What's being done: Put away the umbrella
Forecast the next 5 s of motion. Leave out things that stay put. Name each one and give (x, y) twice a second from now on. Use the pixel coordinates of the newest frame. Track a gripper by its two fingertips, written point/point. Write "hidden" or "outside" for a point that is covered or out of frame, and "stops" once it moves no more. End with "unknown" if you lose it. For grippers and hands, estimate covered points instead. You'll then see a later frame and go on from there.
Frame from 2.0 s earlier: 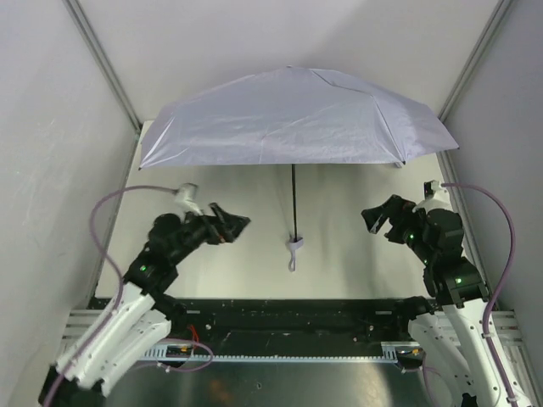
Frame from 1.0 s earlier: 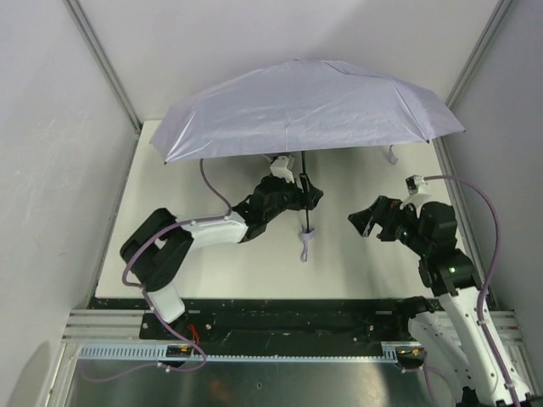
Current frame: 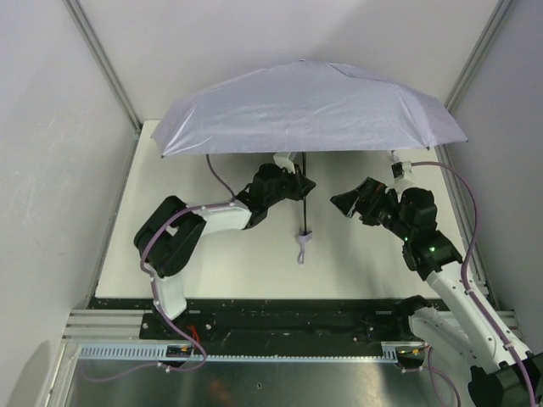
lavender umbrella: (305, 119) (301, 125) (297, 129) (293, 129) (296, 134) (302, 128) (302, 138) (308, 110) (309, 110) (311, 121) (320, 130)
robot's left gripper: (314, 184)/(315, 184) (314, 205)/(315, 206) (304, 215)/(305, 215) (302, 217)/(303, 217) (300, 220)/(301, 220) (288, 215)/(309, 222) (311, 233)/(311, 234) (299, 224)/(300, 225) (298, 222)/(299, 222) (291, 218)/(309, 230) (311, 227)/(312, 227)
robot's right gripper: (332, 198)/(351, 204) (318, 170)/(335, 177) (303, 128)/(324, 136) (297, 133)/(315, 139) (293, 143)/(295, 143) (295, 134)/(295, 134) (300, 122)/(300, 122) (295, 132)/(301, 135) (285, 141)/(286, 141) (284, 137)/(285, 136) (284, 134)/(289, 133)

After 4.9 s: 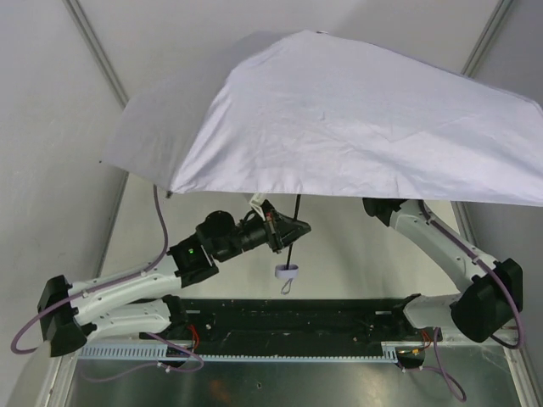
lavender umbrella: (316, 131) (331, 124) (338, 124) (339, 125) (342, 125) (345, 132) (340, 136) (326, 126) (316, 133) (321, 157) (308, 171)
robot's left gripper: (310, 226)/(310, 226) (303, 231)/(304, 231) (301, 229)/(302, 229) (304, 232)/(305, 232) (306, 229)/(306, 229) (299, 234)/(300, 234) (294, 249)/(311, 258) (297, 251)/(298, 251) (287, 262)/(288, 263) (266, 279)/(267, 280) (292, 226)/(296, 228)
robot's right gripper: (282, 134)/(283, 133) (306, 118)/(318, 124) (330, 96)/(338, 107) (330, 94)/(334, 104) (333, 97)/(334, 99) (330, 125)/(332, 127) (317, 127)/(318, 129) (312, 115)/(314, 117) (306, 140)/(308, 141) (304, 165)/(306, 167) (296, 189)/(298, 191)

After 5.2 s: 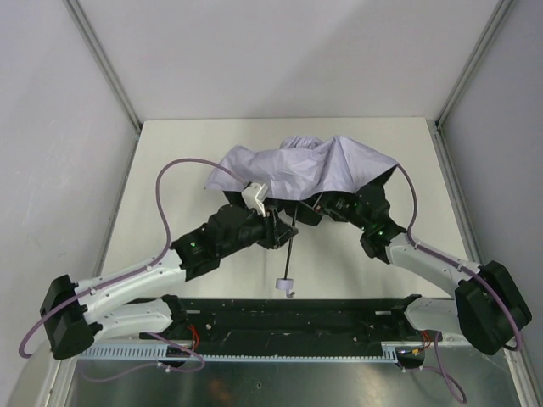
lavender umbrella: (303, 176) (326, 172) (326, 195) (322, 197) (320, 202) (315, 210) (308, 208) (300, 211) (284, 209) (261, 199) (255, 213)
robot's left gripper: (288, 226)/(297, 229) (257, 230)/(269, 253) (261, 171)/(282, 184) (298, 174)/(319, 188) (284, 176)/(307, 183) (270, 189)/(289, 186) (250, 194)/(263, 187) (281, 181)/(286, 180) (271, 176)/(271, 176) (259, 174)/(259, 174) (262, 184)/(262, 184)
robot's right gripper: (291, 191)/(292, 192) (316, 185)/(319, 183) (317, 207)/(319, 202) (312, 212)/(313, 207) (312, 217)/(313, 213) (311, 217)/(312, 212) (308, 213)/(309, 208) (305, 208)/(307, 203) (315, 229)/(330, 217) (289, 257)/(304, 231) (273, 202)/(299, 182)

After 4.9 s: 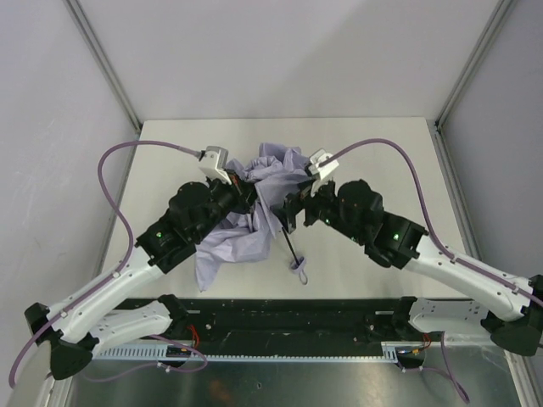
lavender umbrella: (255, 212) (257, 220) (257, 219) (278, 223) (304, 216) (317, 214) (321, 224) (321, 224) (314, 226) (309, 230) (306, 232)
robot's left gripper: (261, 182)/(261, 182) (271, 193)/(271, 193) (277, 197)/(278, 197) (284, 209)/(285, 210) (246, 187)/(263, 208) (233, 210)/(257, 221) (260, 215)/(275, 231) (299, 227)/(299, 227) (303, 203)/(312, 230) (290, 194)/(307, 209) (295, 194)/(314, 207)
robot's right gripper: (270, 207)/(296, 186) (271, 201)/(290, 178) (267, 212)/(278, 186) (279, 213)/(279, 212) (306, 207)/(306, 206) (327, 207)/(327, 206) (329, 225)/(329, 223) (318, 219)/(317, 217) (309, 217)/(309, 216) (306, 219)/(306, 218) (304, 229)/(304, 228)

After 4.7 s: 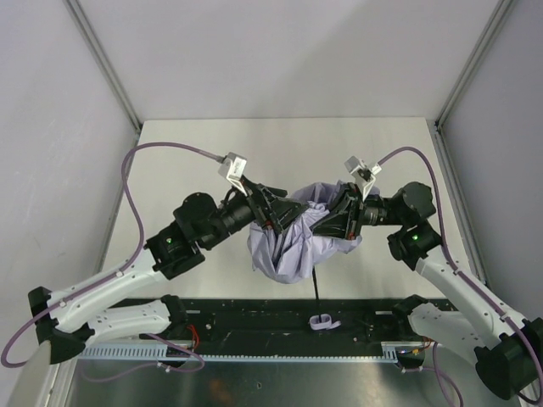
lavender umbrella: (305, 232) (307, 232) (307, 228) (300, 223) (294, 223) (298, 223) (320, 212) (340, 201) (345, 208) (344, 219) (338, 228)
robot's left gripper: (287, 191)/(308, 202) (301, 197)/(317, 213) (311, 198)/(316, 202) (296, 189)/(301, 193) (301, 192)/(306, 195) (310, 187)/(312, 192) (271, 155)/(287, 166) (280, 191)/(302, 200) (295, 191)/(313, 198) (299, 201)/(299, 201) (277, 205)/(277, 205)
robot's right gripper: (306, 229)/(305, 227) (303, 225)/(303, 224) (302, 219)/(302, 218) (302, 209)/(307, 194) (289, 217)/(297, 199) (282, 214)/(282, 212) (310, 199)/(312, 197) (334, 174)/(336, 174) (331, 190)/(333, 188) (333, 202)/(334, 200) (330, 220)/(330, 217)

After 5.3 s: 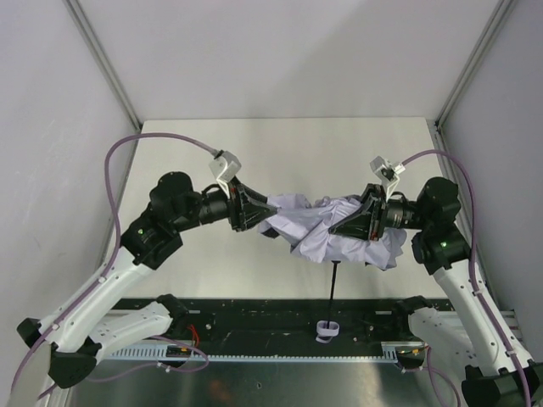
lavender umbrella: (338, 232) (334, 224) (331, 227) (331, 223) (360, 187) (414, 151) (321, 212) (314, 232) (318, 243) (320, 243) (304, 229)
robot's left gripper: (270, 200)/(277, 209) (256, 194)/(275, 213) (275, 203)/(275, 203) (262, 198)/(268, 202) (195, 181)/(222, 185) (199, 203)/(222, 207) (200, 222)/(217, 224) (227, 243)/(242, 232) (252, 269)/(264, 250) (268, 264)/(277, 246) (250, 249)/(252, 234)
robot's right gripper: (330, 227)/(330, 224) (325, 210)/(325, 209) (323, 215)/(324, 213) (321, 219)/(321, 217) (350, 165)/(353, 164) (354, 134)/(358, 131) (294, 241)/(294, 237) (289, 255)/(290, 252) (286, 262)/(287, 260) (285, 262)/(286, 260) (279, 248)/(280, 245)

